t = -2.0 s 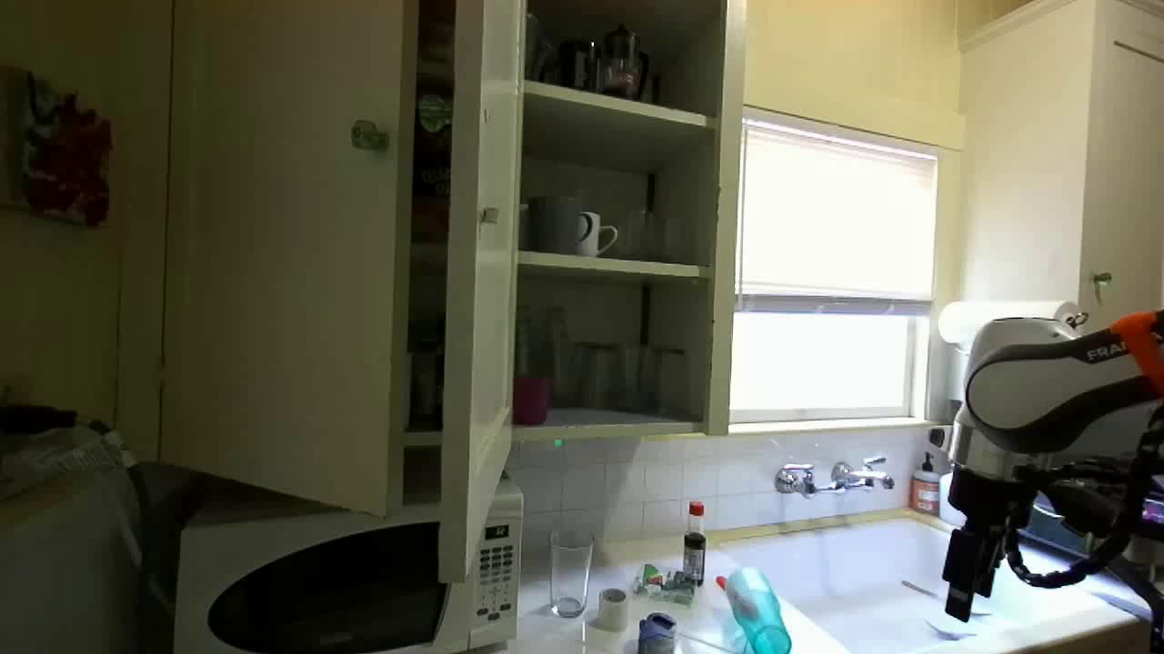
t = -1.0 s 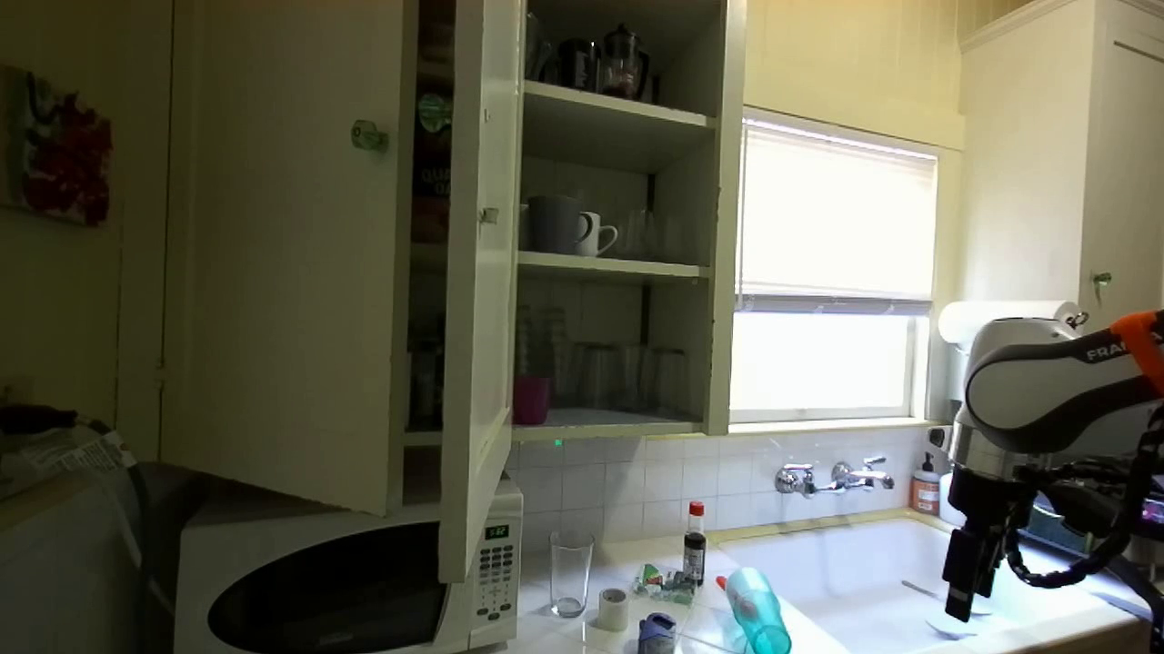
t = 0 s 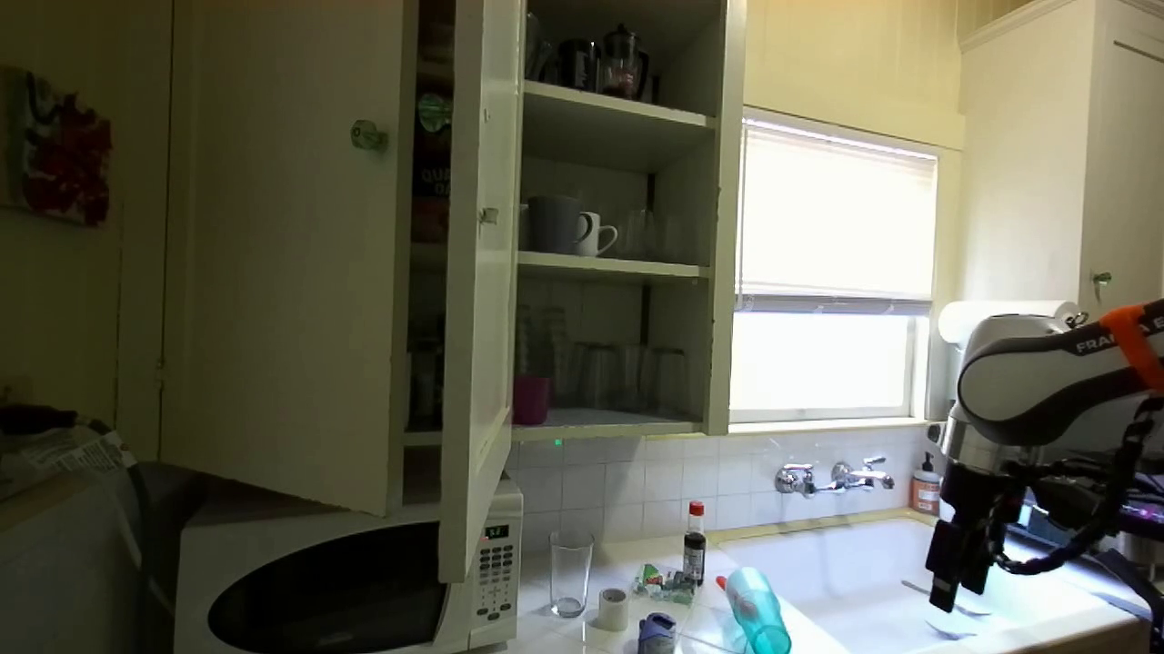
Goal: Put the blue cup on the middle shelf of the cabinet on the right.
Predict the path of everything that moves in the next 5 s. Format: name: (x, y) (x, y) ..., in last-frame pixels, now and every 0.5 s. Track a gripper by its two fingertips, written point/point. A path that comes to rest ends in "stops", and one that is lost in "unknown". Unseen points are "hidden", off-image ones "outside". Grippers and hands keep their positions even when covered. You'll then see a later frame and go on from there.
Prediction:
gripper: (970, 591)/(942, 609) (897, 568)/(845, 566) (837, 581)/(782, 577) (831, 591)/(777, 590) (817, 594)/(764, 593) (796, 612)/(745, 613) (779, 631)/(729, 633) outside/(730, 652) (777, 648)/(725, 646) outside/(723, 645) (787, 652)/(734, 641)

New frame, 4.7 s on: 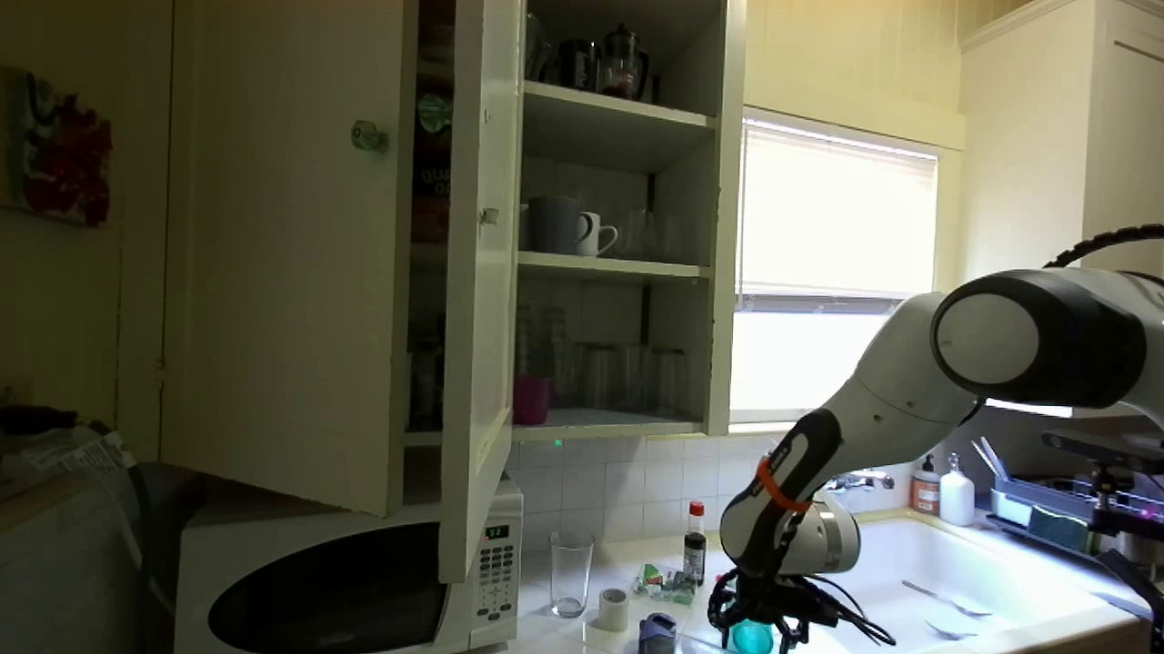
translucent blue cup: (751, 614) (753, 614) (750, 614) (748, 614) (751, 614) (749, 613) (748, 612) (751, 616) (759, 612) (766, 592) (750, 560)
gripper: outside/(727, 645) (786, 641)/(734, 632) (774, 634)/(723, 627) (777, 648)/(724, 635) (775, 647)/(722, 633) (776, 641)/(724, 627) (768, 640)/(727, 629) (771, 650)/(729, 642) outside (806, 616)/(776, 636) (789, 585)/(766, 610)

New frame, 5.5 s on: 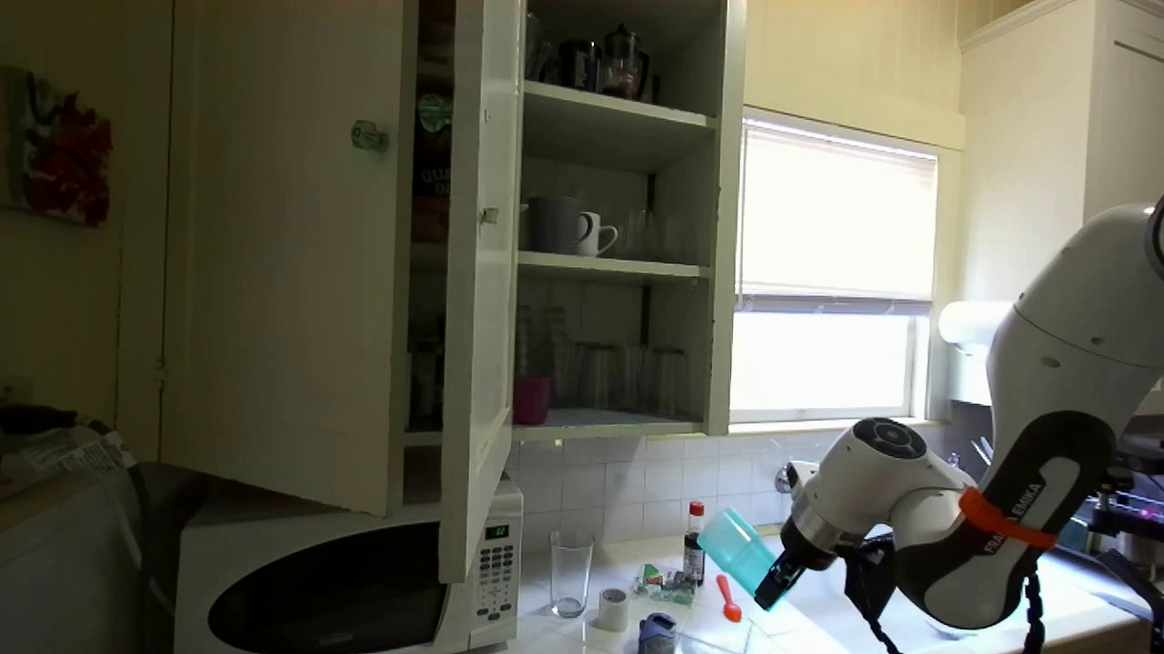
translucent blue cup: (744, 554) (753, 504) (762, 454) (769, 406) (767, 369) (752, 314) (723, 206) (686, 172) (661, 190) stops
gripper: (782, 576)/(761, 603) (772, 518)/(754, 548) (802, 461)/(780, 491) (801, 423)/(777, 451) (804, 398)/(778, 424) (789, 335)/(756, 353) (744, 238)/(711, 254) (705, 191)/(672, 198) (676, 230)/(643, 235) (675, 227)/(642, 233) (669, 210)/(639, 215)

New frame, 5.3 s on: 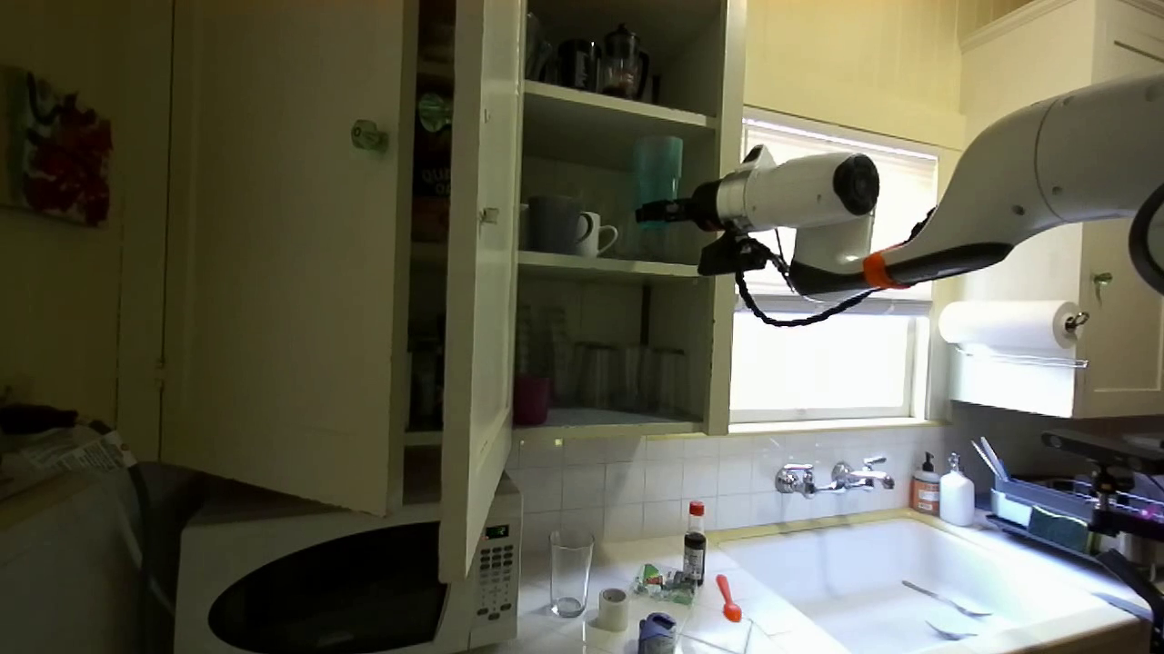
translucent blue cup: (657, 178) (645, 214) (640, 216) (640, 216) (640, 213) (635, 214) (639, 214) (644, 214) (648, 213) (654, 206) (661, 198)
gripper: (668, 217)/(638, 218) (654, 252)/(626, 254) (650, 251)/(623, 253) (650, 251)/(622, 254) (651, 246)/(623, 248) (646, 249)/(618, 251) (651, 240)/(623, 240) (652, 251)/(624, 251) (655, 243)/(627, 244) (656, 222)/(627, 223) (675, 231)/(647, 232)

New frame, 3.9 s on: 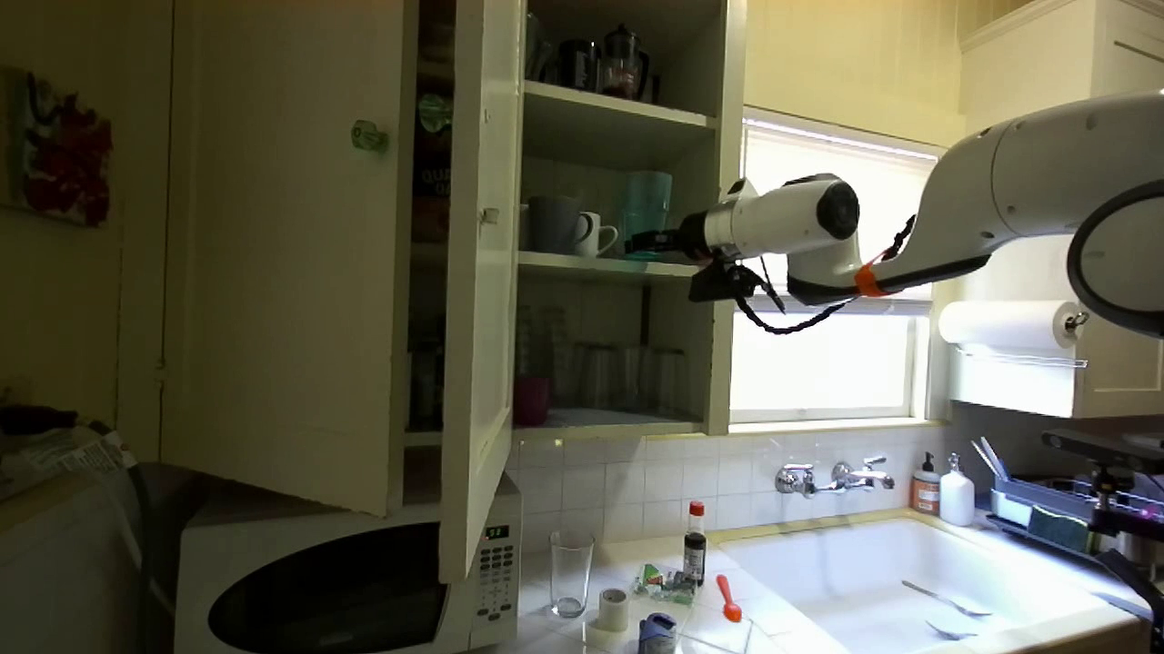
translucent blue cup: (648, 214) (654, 207) (660, 199) (662, 196) (650, 199) (641, 205) (635, 212) (629, 217) stops
gripper: (656, 248)/(628, 249) (655, 218)/(626, 218) (674, 234)/(645, 235) (675, 230)/(647, 231) (659, 229)/(630, 231) (655, 238)/(626, 240) (640, 244)/(611, 246) (638, 253)/(609, 254) (644, 255)/(608, 255) (643, 254)/(606, 253) (642, 241)/(604, 239)

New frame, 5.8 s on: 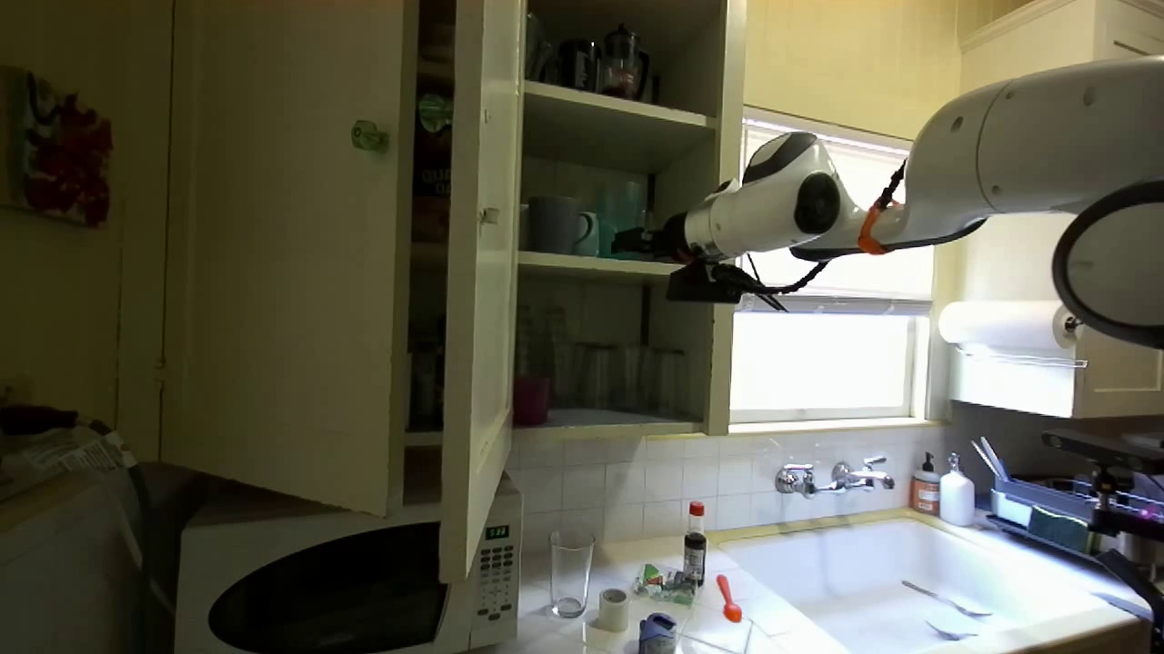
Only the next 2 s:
gripper: (654, 255)/(615, 251) (639, 321)/(599, 319) (655, 372)/(611, 383) (697, 413)/(650, 430) (716, 437)/(673, 457)

